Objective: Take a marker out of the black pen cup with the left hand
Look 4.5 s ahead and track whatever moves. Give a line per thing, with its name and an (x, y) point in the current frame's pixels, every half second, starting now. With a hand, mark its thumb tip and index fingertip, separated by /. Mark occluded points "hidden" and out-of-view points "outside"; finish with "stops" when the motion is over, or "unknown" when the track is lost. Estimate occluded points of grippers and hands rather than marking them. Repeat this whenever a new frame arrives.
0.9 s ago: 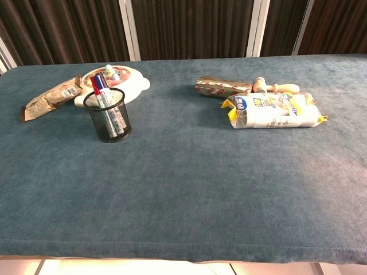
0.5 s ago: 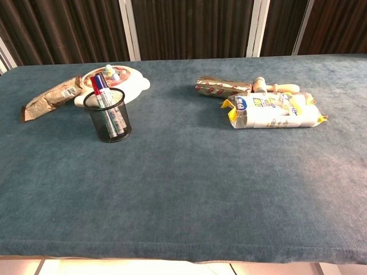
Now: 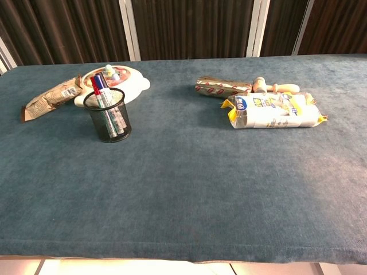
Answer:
blue-capped marker: (108, 104) (108, 104) (108, 104) (108, 104) (107, 104) (107, 89) (105, 63) (140, 73) (162, 111) (141, 134)
black mesh pen cup: (108, 115) (108, 115) (108, 115) (108, 115) (108, 115) (115, 104) stops
red-capped marker: (103, 107) (103, 107) (103, 107) (103, 107) (102, 107) (108, 99) stops
left robot hand: outside (106, 66)/(127, 48) (106, 79)/(121, 64) (100, 89)/(113, 76) (96, 91)/(103, 82) (96, 85)/(101, 76) (96, 63)/(92, 54) (135, 75)/(130, 65) (162, 113)/(170, 99) (148, 99)/(171, 43)

